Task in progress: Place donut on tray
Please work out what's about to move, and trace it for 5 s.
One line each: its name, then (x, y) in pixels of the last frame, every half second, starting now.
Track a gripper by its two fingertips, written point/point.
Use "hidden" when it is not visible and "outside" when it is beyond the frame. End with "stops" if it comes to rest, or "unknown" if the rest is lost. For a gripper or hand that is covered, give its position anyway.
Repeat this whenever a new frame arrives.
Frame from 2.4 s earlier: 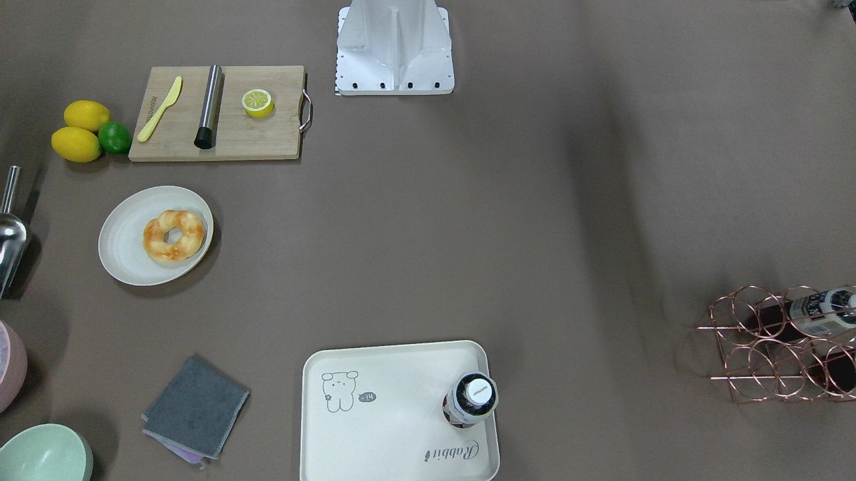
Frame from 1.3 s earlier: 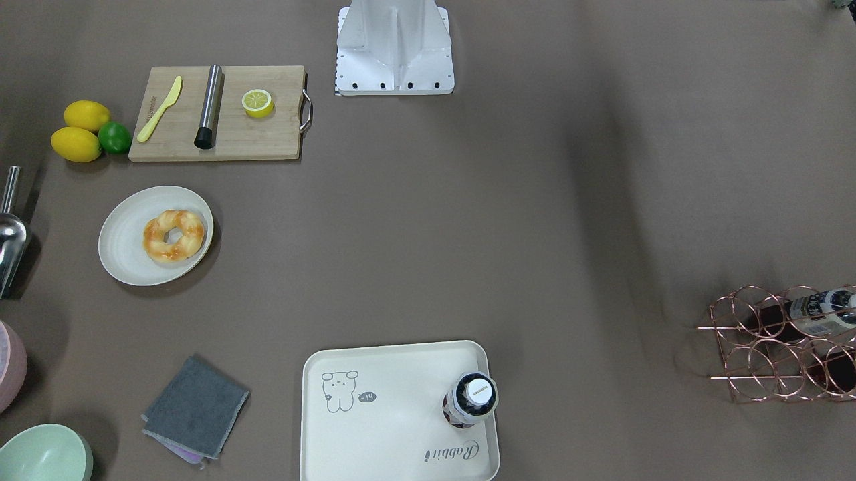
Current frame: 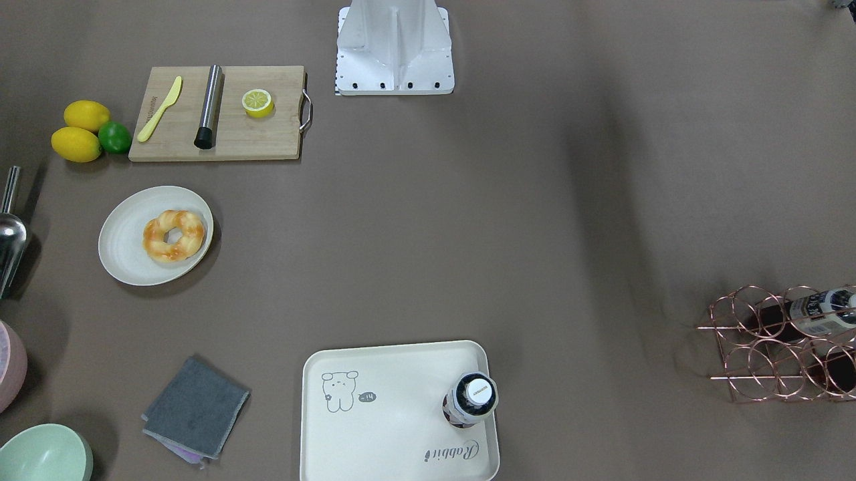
round white plate: (155, 235) (155, 235) (155, 235) (155, 235) (155, 235) (155, 235) (155, 235) (155, 235) (156, 235) (169, 238) (182, 240)
golden glazed donut: (174, 235) (174, 235) (174, 235) (174, 235) (174, 235) (174, 235) (174, 235) (174, 235) (175, 235) (188, 238) (202, 241)
black robot gripper: outside outside outside outside outside outside (79, 222)/(77, 229) (103, 226)/(101, 233) (126, 230)/(123, 237) (132, 233)/(129, 239) (138, 235)/(136, 242)

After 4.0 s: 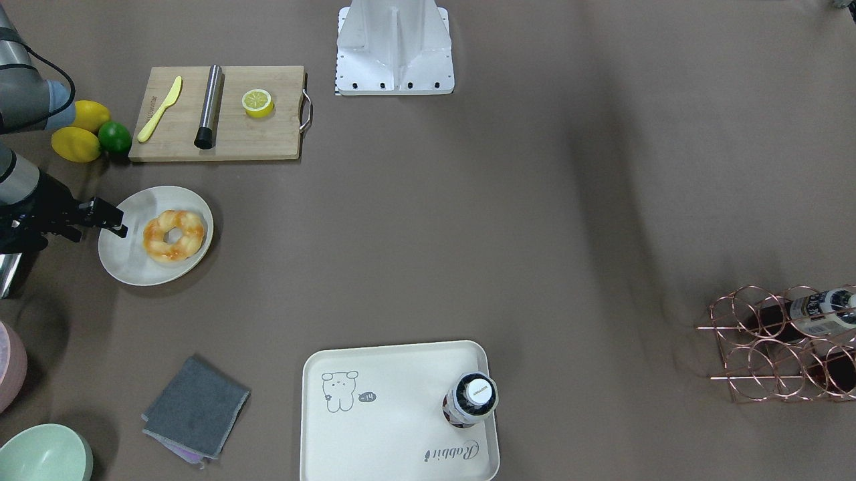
round white plate: (155, 235) (168, 238) (181, 240) (197, 246) (217, 259) (266, 322) (303, 360) (334, 387) (364, 414) (377, 414) (379, 413)
golden glazed donut: (174, 235) (188, 238) (201, 241) (217, 247) (237, 260) (288, 324) (323, 363) (353, 392) (382, 420) (392, 425) (393, 426)
black robot gripper: (126, 230)/(123, 237) (132, 232)/(129, 239) (138, 235)/(135, 242) (148, 240)/(145, 247) (166, 253)/(163, 260) (215, 312)/(212, 318) (255, 343)/(252, 351) (291, 364)/(287, 372) (327, 385)/(323, 394) (346, 394)/(338, 406) (310, 399)/(303, 411)

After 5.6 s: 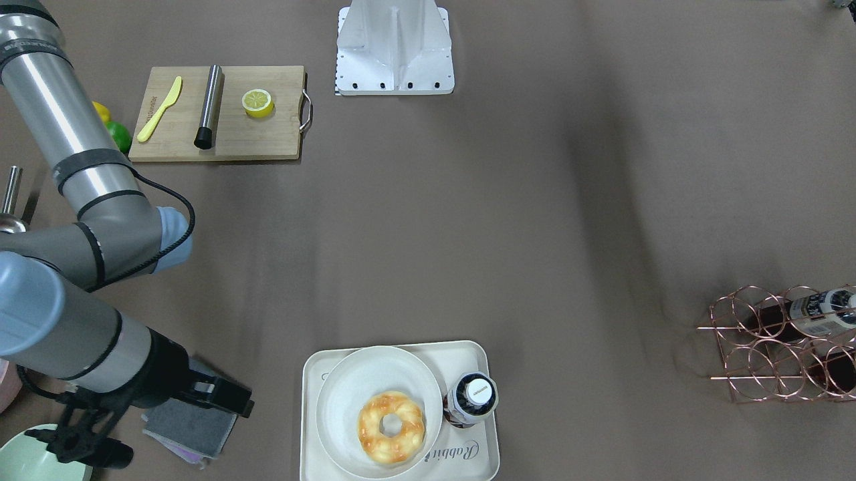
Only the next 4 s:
black robot gripper: (253, 404)/(247, 414) (173, 325)/(167, 335) (73, 250)/(67, 259) outside outside outside outside outside outside

